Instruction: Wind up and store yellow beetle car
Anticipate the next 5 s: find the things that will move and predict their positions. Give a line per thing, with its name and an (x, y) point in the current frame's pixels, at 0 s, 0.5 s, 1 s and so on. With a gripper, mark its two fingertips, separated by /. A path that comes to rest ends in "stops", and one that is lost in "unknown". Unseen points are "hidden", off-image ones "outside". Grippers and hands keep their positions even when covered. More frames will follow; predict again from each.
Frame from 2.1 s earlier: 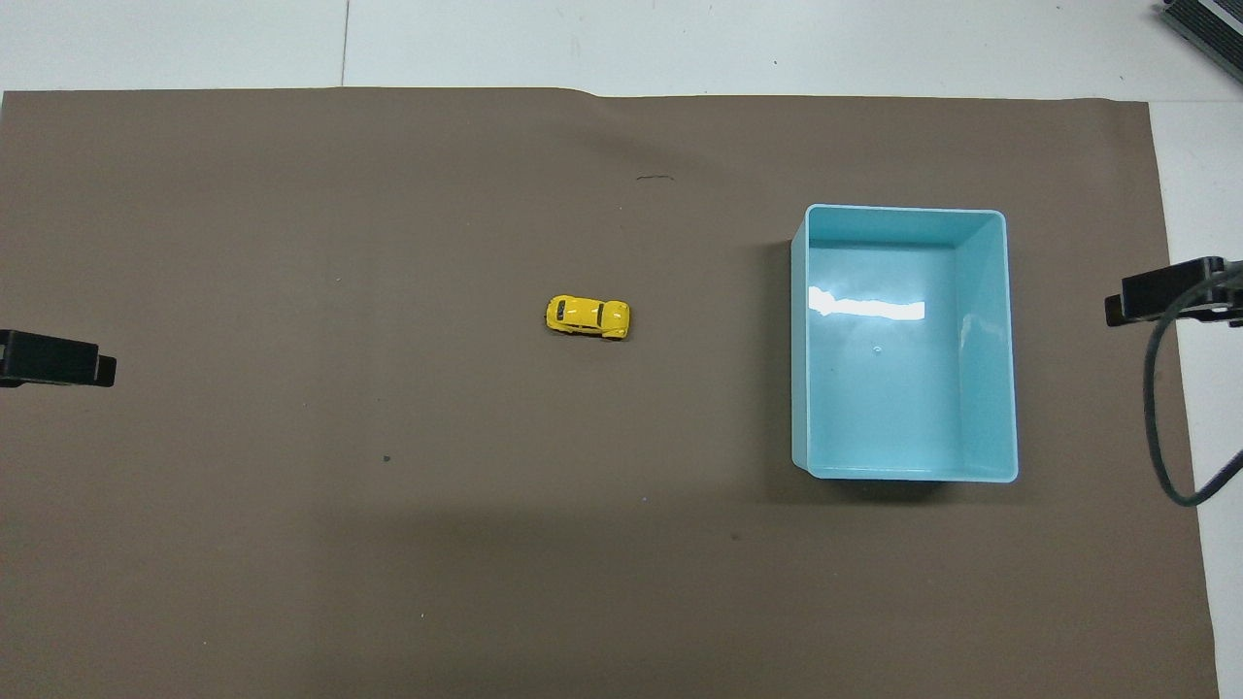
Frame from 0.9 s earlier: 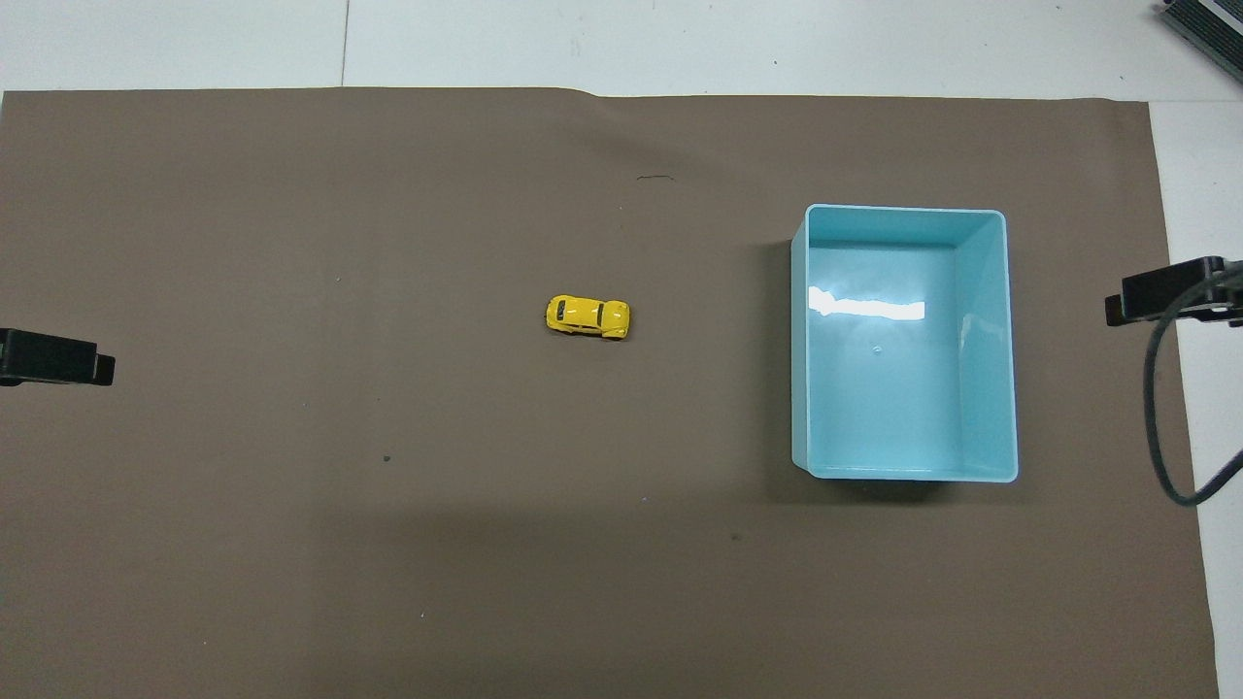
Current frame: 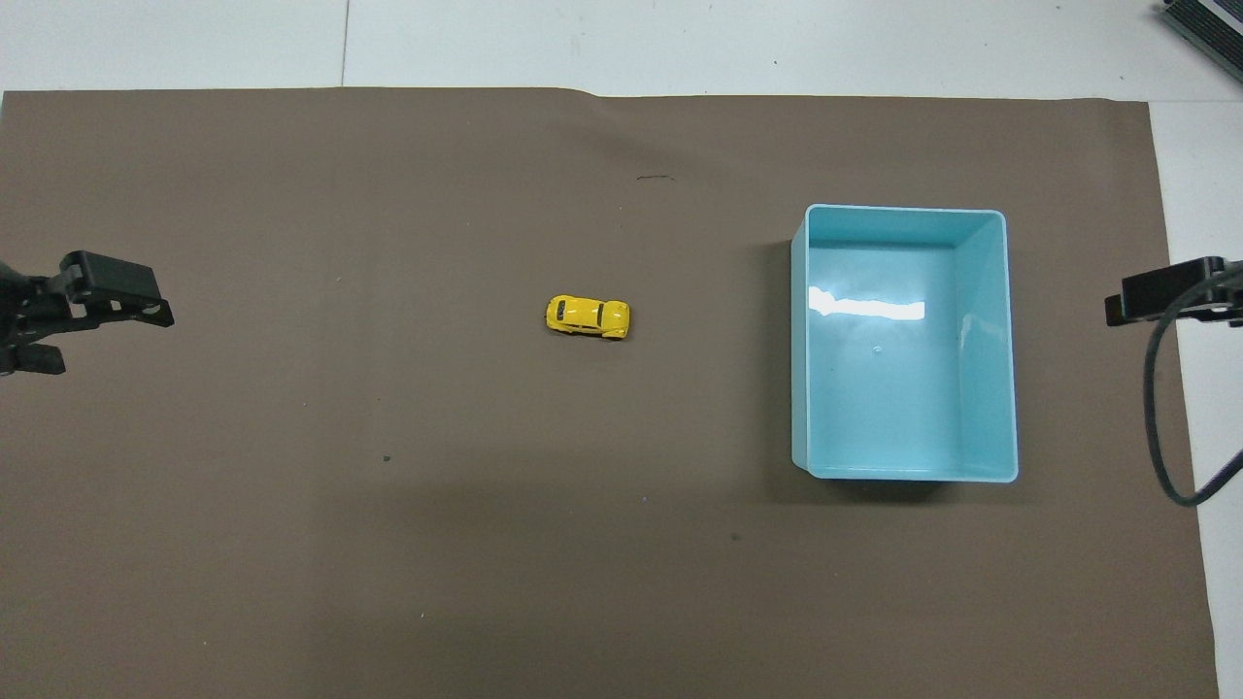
robot's left gripper: (163, 312)/(60, 358) (260, 265)/(194, 348) (331, 232)/(304, 324) (441, 238)/(435, 323) (501, 251)/(501, 329) (531, 261)/(531, 337) (560, 283)/(562, 355) (589, 289)/(592, 355) (580, 286)/(582, 352) (575, 291)/(578, 355) (576, 306)/(577, 337)

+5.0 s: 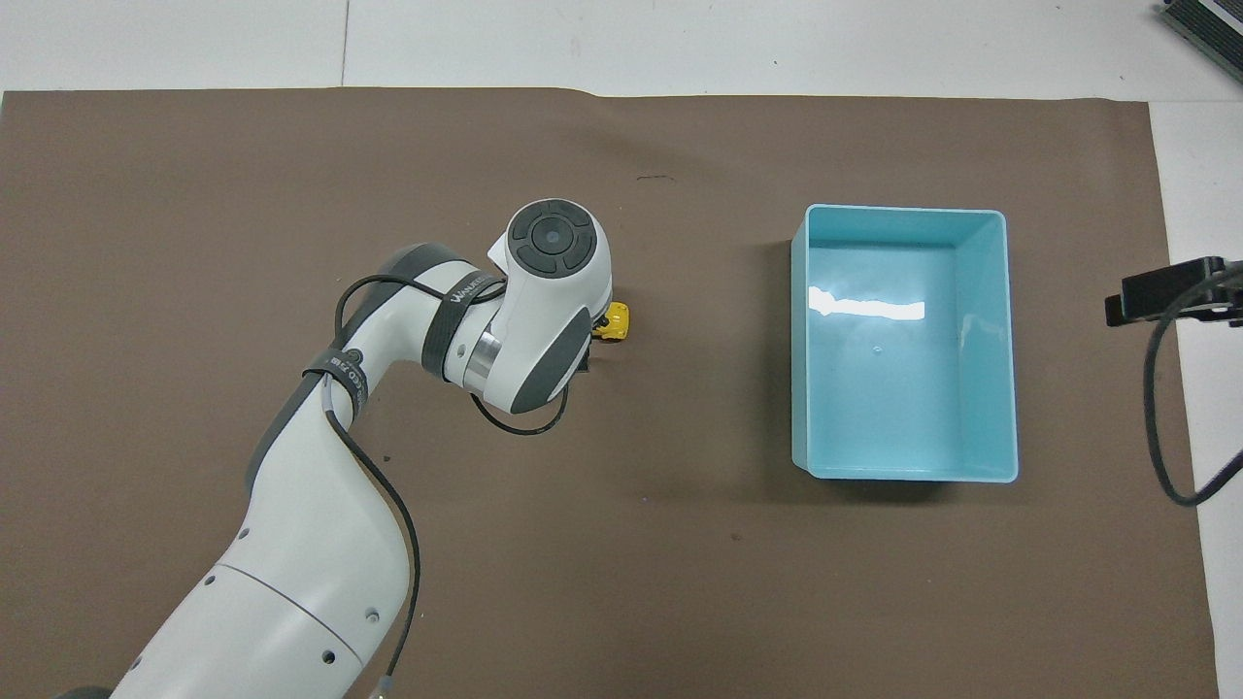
yellow beetle toy car: (588, 318) (586, 324) (573, 324) (540, 322) (517, 322) (495, 322) (561, 317) (691, 306) (748, 299) stops
robot's left gripper: (576, 306)/(578, 337) (572, 308)/(575, 338) (553, 307)/(556, 337) (514, 305)/(517, 335) (484, 304)/(488, 333) (474, 304)/(478, 334) (463, 279)/(467, 342) (463, 274)/(460, 340) (466, 270)/(458, 337) (457, 236)/(433, 308) (385, 195)/(338, 266)

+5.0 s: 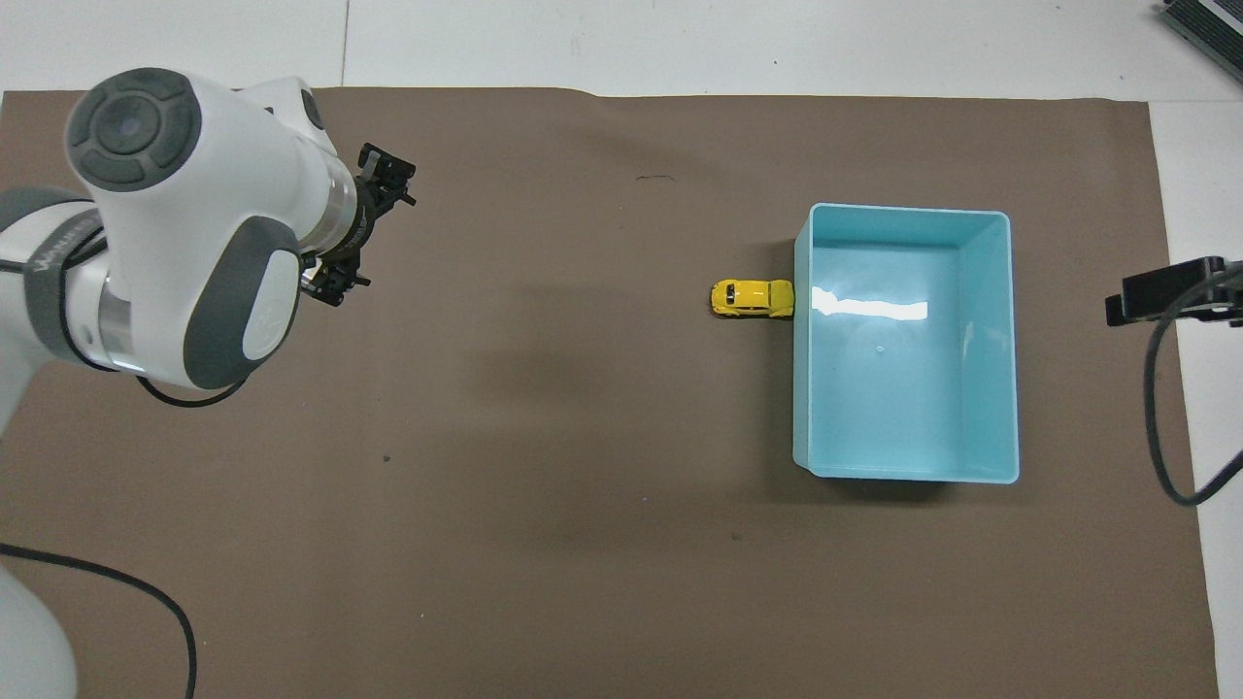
robot's left gripper: (380, 195)/(330, 265) (313, 223)/(228, 261) (231, 253)/(132, 266) (132, 281)/(19, 281) (87, 311)/outside (75, 341)/outside (86, 361)/outside (78, 368)/outside stops
robot's right gripper: (1234, 311)/(1120, 310) (1189, 280)/(1082, 314) (1096, 231)/(1018, 304) (943, 215)/(895, 296) (849, 203)/(817, 284) (813, 189)/(788, 270) (786, 206)/(769, 284) (763, 221)/(751, 293) (750, 247)/(742, 315) (753, 265)/(747, 331) (763, 271)/(757, 334)

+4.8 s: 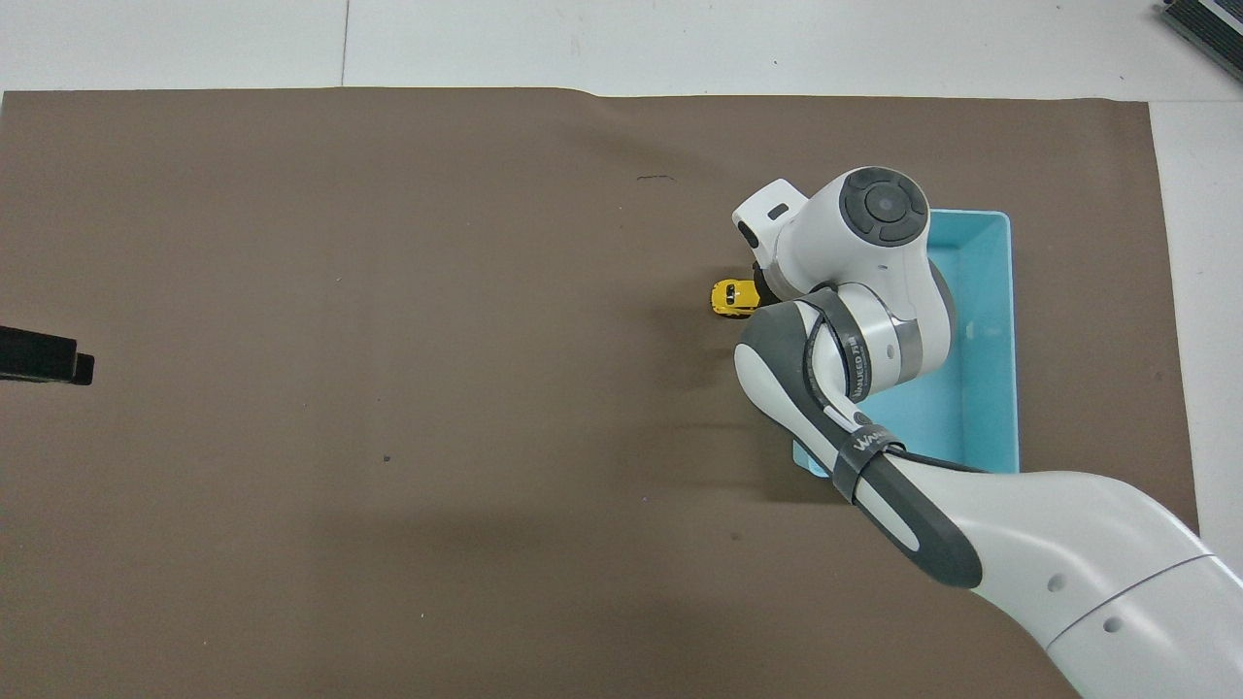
yellow beetle toy car: (754, 299) (754, 299) (754, 299) (749, 299) (743, 279) (743, 264) (759, 262) (813, 277) (863, 311) (889, 352) (913, 366)
robot's right gripper: (761, 268)/(754, 333) (762, 275)/(757, 335) (758, 285)/(754, 325) (754, 282)/(751, 313) (750, 260)/(747, 292) (750, 245)/(747, 279) (779, 244)/(775, 280) (818, 252)/(817, 289) (875, 288)/(874, 325) (897, 328)/(898, 364) (920, 346)/(922, 382)

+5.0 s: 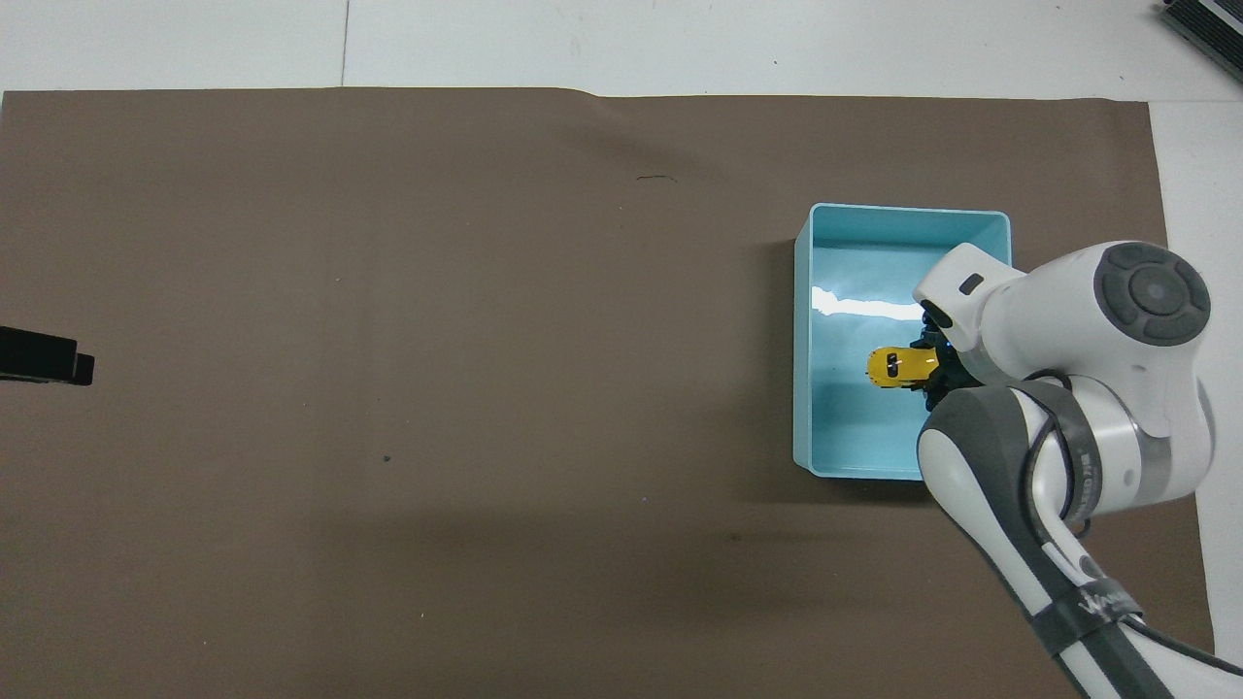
yellow beetle toy car: (915, 367) (916, 367) (899, 367) (889, 367) (880, 367) stops
robot's right gripper: (921, 346)/(922, 381) (919, 347)/(920, 382) (902, 347)/(902, 380) (889, 347)/(889, 379) (884, 347)/(884, 381) (884, 331)/(883, 397) (895, 318)/(895, 387) (916, 299)/(915, 373) (928, 282)/(927, 360) (949, 271)/(948, 354) (973, 273)/(969, 367)

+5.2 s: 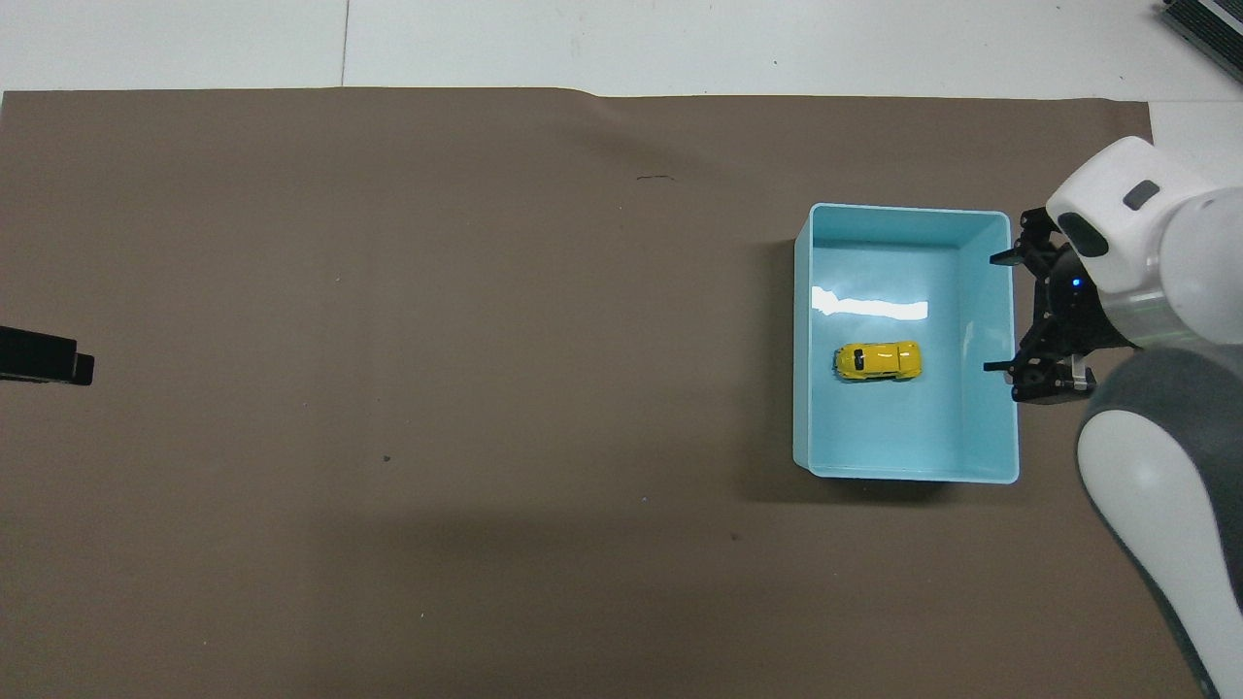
robot's right gripper: (997, 265)/(992, 362) (1053, 250)/(1040, 350) (1082, 267)/(1057, 365) (1140, 268)/(1088, 359) (1180, 299)/(1095, 361) (1179, 307)/(1079, 344) (1183, 311)/(1078, 338) (1180, 310)/(1074, 337) (1177, 317)/(1068, 336) (1204, 326)/(1091, 345) (1214, 328)/(1100, 347)

